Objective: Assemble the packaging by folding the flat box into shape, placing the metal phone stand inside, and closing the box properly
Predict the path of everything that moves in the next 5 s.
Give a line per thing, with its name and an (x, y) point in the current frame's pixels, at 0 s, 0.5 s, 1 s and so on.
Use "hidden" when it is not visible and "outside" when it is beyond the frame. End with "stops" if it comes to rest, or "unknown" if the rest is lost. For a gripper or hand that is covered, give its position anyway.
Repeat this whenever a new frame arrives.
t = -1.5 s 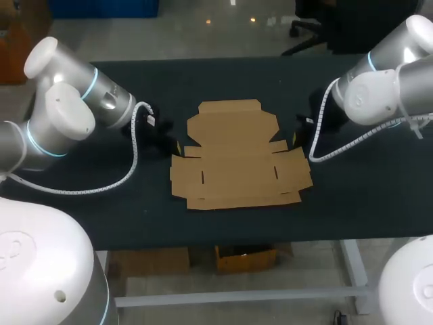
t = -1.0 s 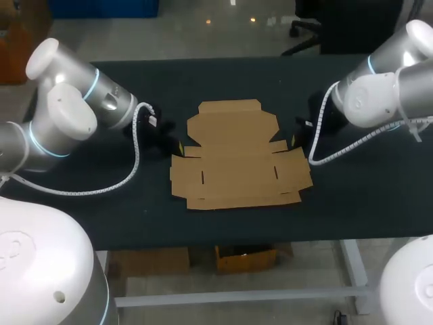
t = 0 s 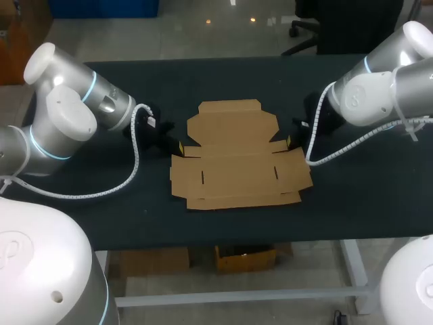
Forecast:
robot's right gripper: (293, 144) (292, 145) (292, 145) (292, 145) (292, 146) (289, 146) (288, 144) (287, 145) (287, 147) (284, 147) (282, 147)

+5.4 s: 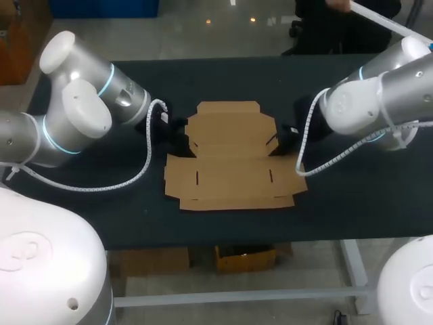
robot's left gripper: (188, 146) (188, 147) (188, 146) (186, 147) (188, 147) (189, 146) (192, 145) (194, 145) (197, 147) stops
robot's right gripper: (280, 147) (277, 147) (277, 147) (276, 148) (276, 148) (275, 150) (273, 148) (272, 149) (271, 150) (269, 150) (266, 151)

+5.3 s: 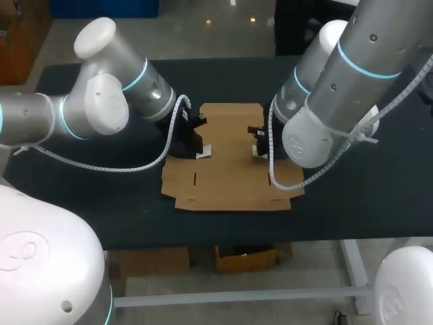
robot's left gripper: (200, 148) (202, 148) (202, 149) (201, 145) (194, 143) (187, 143) (179, 144) (172, 155) (165, 175) (156, 199) (146, 206)
robot's right gripper: (264, 151) (262, 152) (261, 154) (265, 150) (277, 148) (287, 144) (297, 145) (309, 156) (319, 173) (323, 193) (321, 204)

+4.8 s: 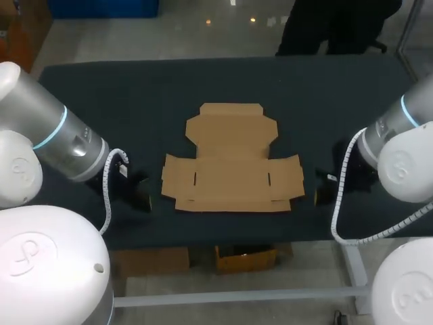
robot's left gripper: (147, 205) (148, 207) (152, 208) (157, 208) (162, 205) (165, 204) (165, 202) (166, 204) (170, 204) stops
robot's right gripper: (322, 201) (318, 207) (313, 209) (310, 211) (307, 211) (304, 213) (300, 210) (299, 209) (298, 210) stops

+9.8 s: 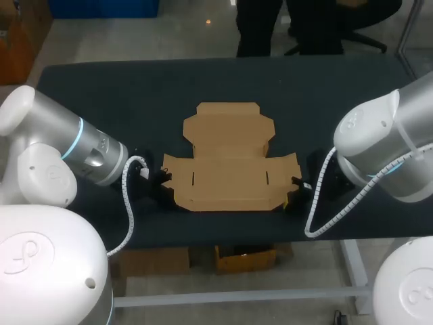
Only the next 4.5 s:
robot's left gripper: (172, 200) (174, 199) (174, 199) (176, 198) (177, 198) (179, 198) (179, 197) (180, 197) stops
robot's right gripper: (290, 205) (289, 204) (289, 204) (288, 204) (288, 203) (287, 202) (286, 201) (286, 200) (285, 200) (283, 200)

